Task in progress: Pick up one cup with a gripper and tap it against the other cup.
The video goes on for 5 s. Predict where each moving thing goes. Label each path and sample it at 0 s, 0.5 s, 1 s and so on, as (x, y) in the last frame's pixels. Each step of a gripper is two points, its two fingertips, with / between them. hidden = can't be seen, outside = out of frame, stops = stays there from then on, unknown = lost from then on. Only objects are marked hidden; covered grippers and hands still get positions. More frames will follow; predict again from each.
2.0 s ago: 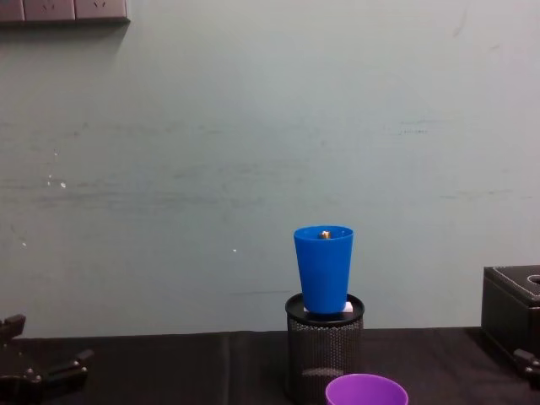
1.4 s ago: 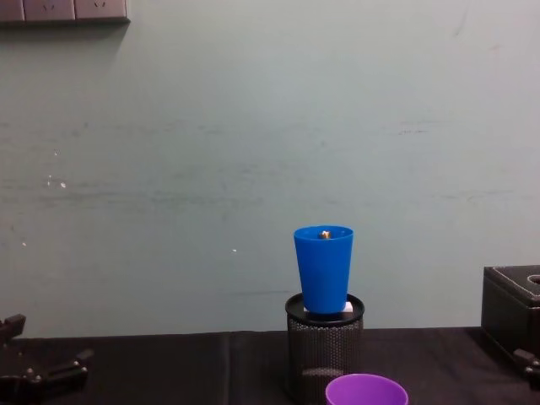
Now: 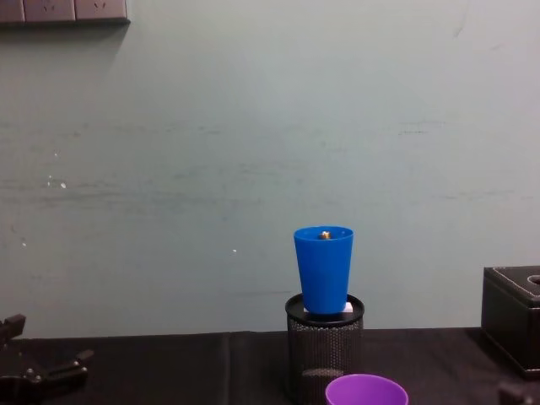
purple plastic cup: (364, 403) (364, 403) (364, 403) (364, 403) (365, 403) (365, 403) (363, 393) (354, 326) (351, 273) stops
robot's right gripper: (501, 396)/outside outside/(471, 402) outside outside/(392, 390) outside/(372, 386) outside/(371, 386) outside/(363, 374) (309, 299)/(349, 272) (307, 251)/(349, 229) stops

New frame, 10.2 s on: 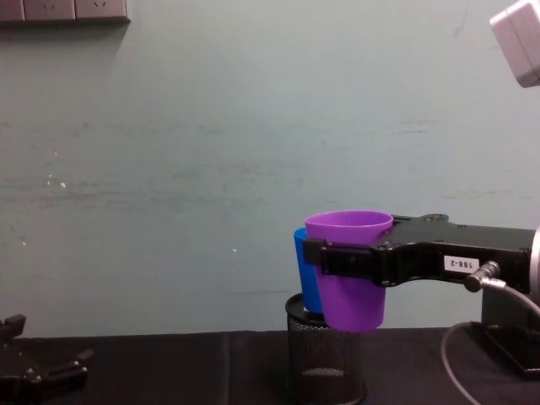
purple plastic cup: (350, 269) (350, 269) (350, 269) (349, 279) (347, 291) (346, 303) (342, 288) (337, 274) (336, 261) (337, 251) (338, 241)
robot's right gripper: (307, 251)/(348, 230) (307, 251)/(348, 230) (307, 251)/(348, 230) (307, 251)/(348, 230) (309, 260)/(351, 240) (305, 282)/(347, 266) (300, 271)/(341, 256) (300, 254)/(339, 240) (300, 242)/(339, 228) (299, 231)/(338, 218) (303, 224)/(342, 212)

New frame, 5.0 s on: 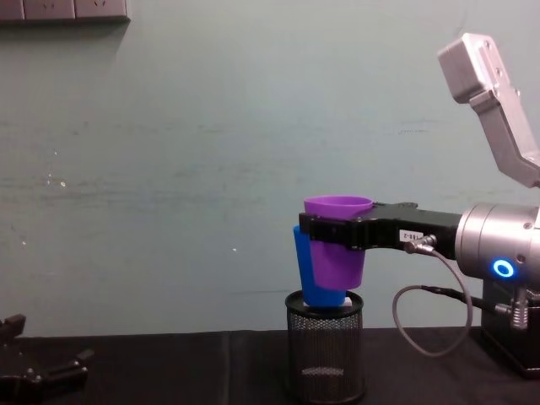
purple plastic cup: (338, 241) (337, 230) stops
robot's right gripper: (303, 224)/(342, 212) (303, 212)/(341, 201) stops

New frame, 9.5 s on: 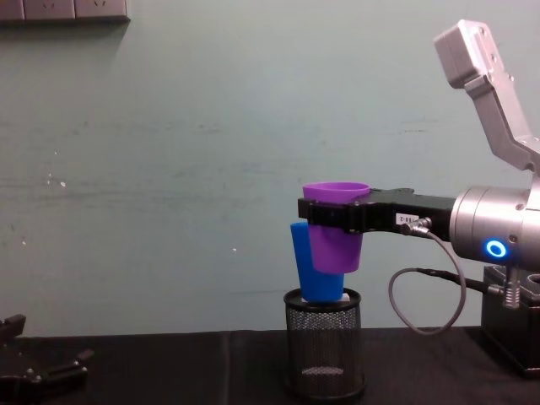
purple plastic cup: (335, 226) (339, 246) (342, 266) (353, 313) (372, 379) (376, 402) (370, 403) (361, 403) (354, 403) stops
robot's right gripper: (302, 208)/(340, 198) (302, 209)/(340, 198) (302, 224)/(342, 211) (311, 292)/(354, 273) (331, 365)/(376, 340) (337, 394)/(382, 369) (335, 393)/(380, 368) (324, 394)/(368, 370) (317, 397)/(361, 372) (313, 399)/(367, 369) (309, 395)/(369, 362)

